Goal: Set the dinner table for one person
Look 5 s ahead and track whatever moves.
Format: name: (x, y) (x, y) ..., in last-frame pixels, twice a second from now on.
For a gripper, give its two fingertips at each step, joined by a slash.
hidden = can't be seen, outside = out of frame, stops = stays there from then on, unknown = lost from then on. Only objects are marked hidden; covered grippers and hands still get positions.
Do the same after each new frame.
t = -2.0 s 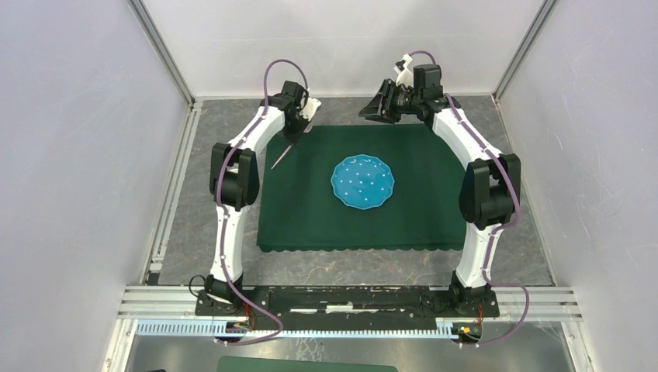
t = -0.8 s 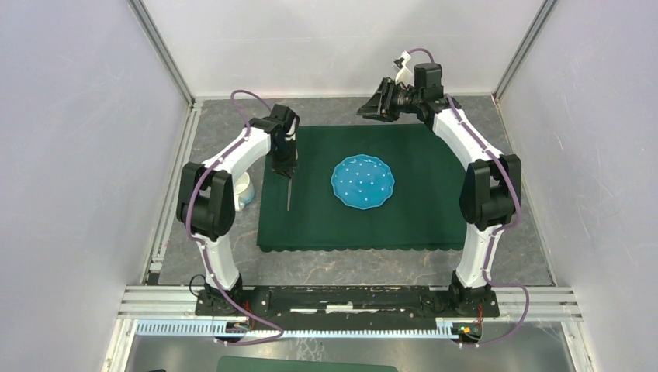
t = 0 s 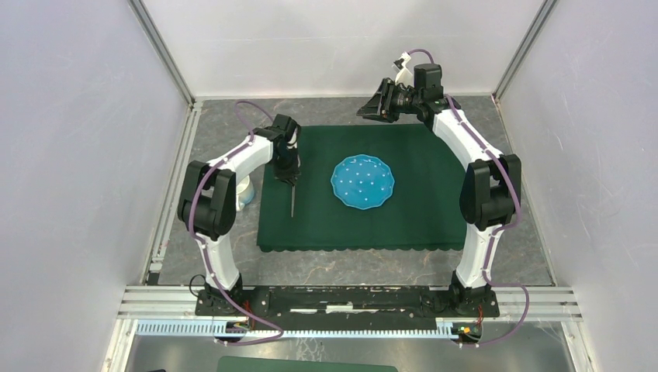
robot's left gripper: (294, 183)/(295, 183) (288, 180)/(311, 178) (295, 137)/(319, 132) (267, 138)/(289, 129) (256, 129)/(279, 119) (246, 131)/(266, 124) (245, 132)/(262, 127) (247, 141)/(262, 136) (248, 145)/(261, 142) (253, 144)/(253, 144) (247, 141)/(247, 141)

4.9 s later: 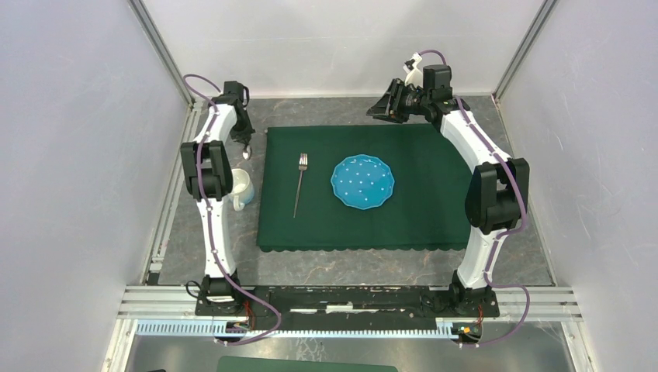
silver spoon: (247, 139) (268, 121) (337, 137) (352, 152) (387, 184) hidden hidden hidden hidden (422, 218) (422, 218)
robot's left gripper: (247, 143)/(247, 143) (269, 121)/(269, 121) (340, 134)/(340, 134) (353, 156)/(353, 156) (388, 187)/(388, 187) (395, 185)/(395, 185) (409, 199)/(409, 199) (420, 207)/(420, 207) (420, 203)/(421, 218) (374, 165)/(389, 188) (320, 116)/(346, 126)
robot's right gripper: (368, 112)/(374, 116) (368, 112)/(374, 116) (368, 112)/(374, 116) (410, 94)/(415, 99) (426, 87)/(432, 92) (426, 90)/(431, 94) (426, 100)/(432, 104) (428, 103)/(434, 107) (427, 108)/(433, 112) (425, 120)/(433, 124) (400, 184)/(418, 183)

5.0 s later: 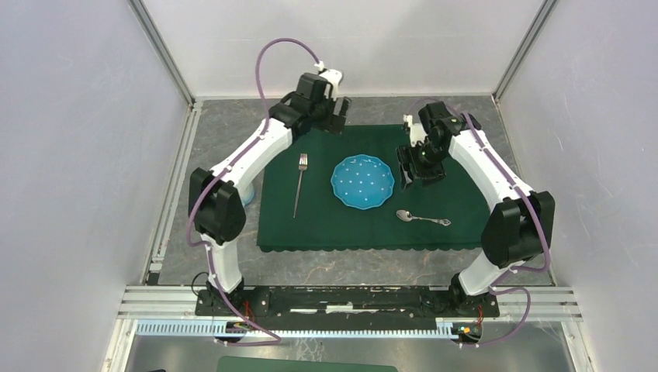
robot's left gripper: (315, 115)/(342, 124) (291, 110)/(319, 114) (280, 114)/(307, 116) (271, 113)/(298, 114) stops
robot's right gripper: (402, 188)/(421, 186) (416, 224)/(437, 220) (410, 216)/(430, 212) (408, 213)/(426, 203) (415, 226)/(432, 215) (419, 224)/(431, 216) (418, 220)/(428, 212) (415, 215)/(426, 206) (415, 213)/(426, 205) (416, 218)/(426, 210) (416, 218)/(421, 214)

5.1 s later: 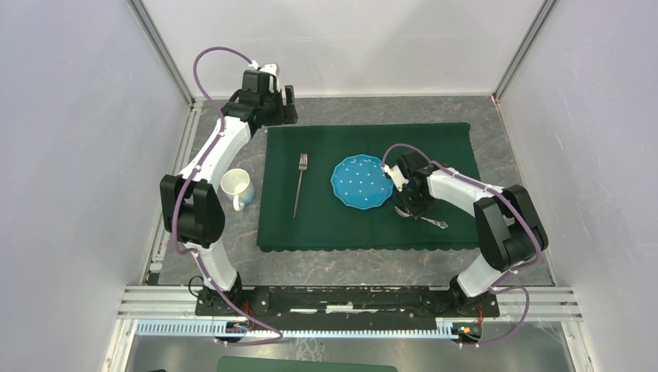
silver spoon: (419, 217) (417, 210) (416, 191) (417, 179) stops
robot's left gripper: (273, 118)/(296, 116) (273, 118)/(296, 116) (274, 118)/(296, 116) (274, 119)/(295, 118) (273, 121)/(294, 120) (273, 122)/(294, 120) (273, 122)/(294, 120) (274, 121)/(294, 120) (274, 121)/(294, 120) (273, 121)/(294, 120) (261, 125)/(282, 121)
robot's right gripper: (416, 218)/(420, 215) (413, 203)/(414, 203) (415, 190)/(415, 190) (412, 174)/(412, 174) (423, 172)/(423, 172) (424, 171)/(424, 171) (421, 174)/(421, 174) (420, 175)/(420, 175) (419, 177)/(419, 177) (410, 178)/(433, 176) (407, 141)/(433, 137)

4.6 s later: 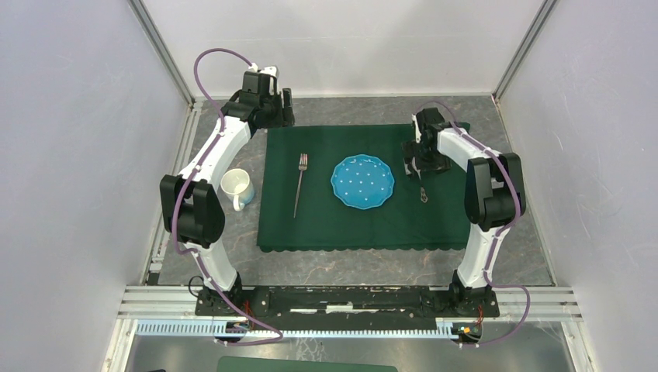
robot's left gripper: (272, 121)/(293, 120) (257, 126)/(277, 121) (252, 117)/(271, 113) (255, 126)/(270, 120) (270, 129)/(281, 122) (271, 130)/(281, 123) (262, 131)/(273, 124) (262, 130)/(272, 123) (267, 126)/(276, 119) (274, 119)/(282, 111) (277, 116)/(284, 108)
robot's right gripper: (411, 176)/(435, 173) (407, 141)/(433, 137) (400, 139)/(426, 136) (400, 139)/(425, 136) (401, 138)/(427, 136) (401, 138)/(427, 136) (401, 138)/(427, 135) (402, 138)/(428, 135) stops

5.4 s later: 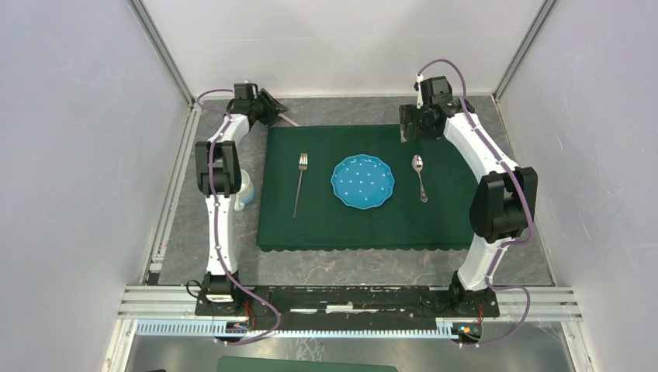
silver knife: (300, 127) (308, 129) (310, 129) (314, 129) (317, 130) (322, 130) hidden hidden hidden (309, 127) (309, 127)
robot's left gripper: (282, 118)/(289, 110) (303, 121)/(305, 119) (307, 120)/(309, 118) (315, 123)/(319, 120) (321, 124)/(329, 120) (327, 129)/(337, 129) (323, 129)/(333, 130) (315, 127)/(325, 128) (311, 124)/(322, 125) (302, 103)/(312, 103) (304, 117)/(314, 117)

